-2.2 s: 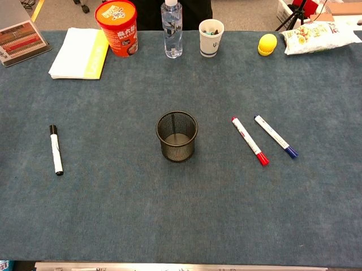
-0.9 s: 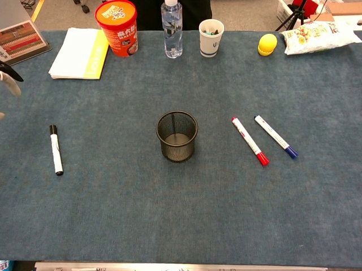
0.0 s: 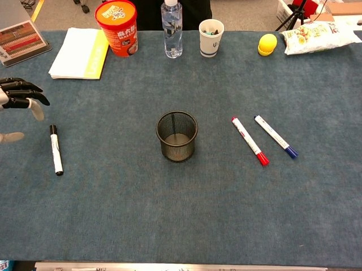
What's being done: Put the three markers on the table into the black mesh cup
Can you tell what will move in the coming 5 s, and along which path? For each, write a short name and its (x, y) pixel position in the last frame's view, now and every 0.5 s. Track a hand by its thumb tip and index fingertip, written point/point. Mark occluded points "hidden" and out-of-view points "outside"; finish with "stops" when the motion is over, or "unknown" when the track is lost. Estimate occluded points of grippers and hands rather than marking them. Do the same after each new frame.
black-capped marker: (56, 150) (56, 150) (56, 150) (56, 150) (56, 150) (56, 150) (54, 151) (53, 151) (54, 144) (72, 123) (111, 110)
left robot hand: (23, 135)/(41, 119) (32, 151)/(46, 139) (40, 162)/(54, 153) (46, 168)/(60, 160) (50, 169)/(62, 161) (51, 170)/(64, 162) (53, 171)/(61, 165) (55, 169)/(59, 163) (57, 160)/(59, 152) (74, 131)/(74, 118) (112, 110)/(112, 95)

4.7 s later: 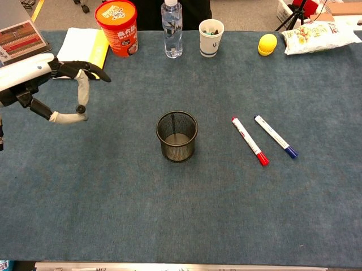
black-capped marker: (83, 112) (126, 109) (150, 108) (169, 107) (183, 109) (187, 133) stops
left robot hand: (84, 117)/(83, 103) (127, 107)/(127, 92) (153, 104)/(152, 88) (174, 100)/(173, 85) (190, 100)/(188, 86) (186, 110)/(205, 78) (118, 92)/(139, 56) (30, 84)/(38, 45) outside outside outside
right robot hand: outside outside outside outside outside outside outside outside (337, 124)/(319, 102) (316, 137)/(299, 119) (287, 149)/(272, 137)

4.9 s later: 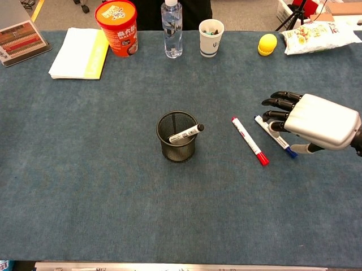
red-capped marker: (250, 141) (250, 141) (248, 142) (247, 142) (247, 142) (246, 143) (244, 142) (246, 141) (248, 133) (245, 106) (215, 111)
right robot hand: (292, 148)/(277, 135) (270, 153)/(256, 145) (264, 153)/(250, 145) (259, 152)/(245, 146) (257, 151)/(245, 146) (254, 152)/(242, 147) (252, 151)/(239, 146) (250, 150)/(241, 146) (252, 144)/(244, 138) (251, 112)/(244, 103) (221, 118)/(214, 105)

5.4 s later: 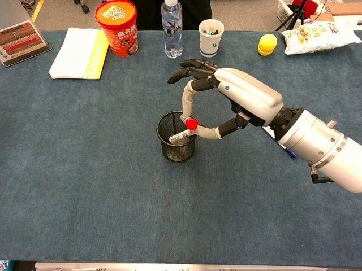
red-capped marker: (188, 121) (178, 129) (176, 140) stops
blue-capped marker: (276, 137) hidden (276, 137) (276, 137) (276, 137) (276, 137) (276, 136) (273, 137) (270, 139) (268, 139) (266, 140)
right robot hand: (195, 129)/(187, 115) (183, 133)/(176, 113) (194, 115)/(174, 60) (255, 90)/(249, 78) (293, 118)/(284, 107) (304, 140)/(292, 127) (299, 147)/(285, 136) (287, 145)/(275, 136) (280, 143)/(269, 136) (276, 145)/(265, 140) (273, 146)/(261, 141)

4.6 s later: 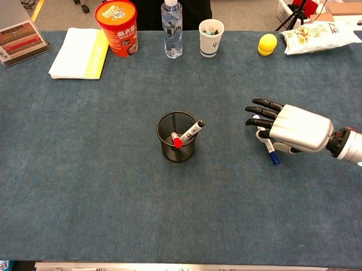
blue-capped marker: (266, 139) (266, 141) (267, 139) (267, 134) (258, 114) (230, 96) (195, 97) (177, 110) (177, 127) (176, 134) (176, 134)
right robot hand: (274, 145)/(264, 141) (273, 146)/(260, 141) (271, 146)/(262, 141) (269, 142)/(262, 137) (261, 121)/(255, 112) (233, 103)/(228, 90) (197, 104)/(194, 89) (179, 116)/(178, 96) (183, 111)/(171, 67) (239, 87)/(224, 44) outside

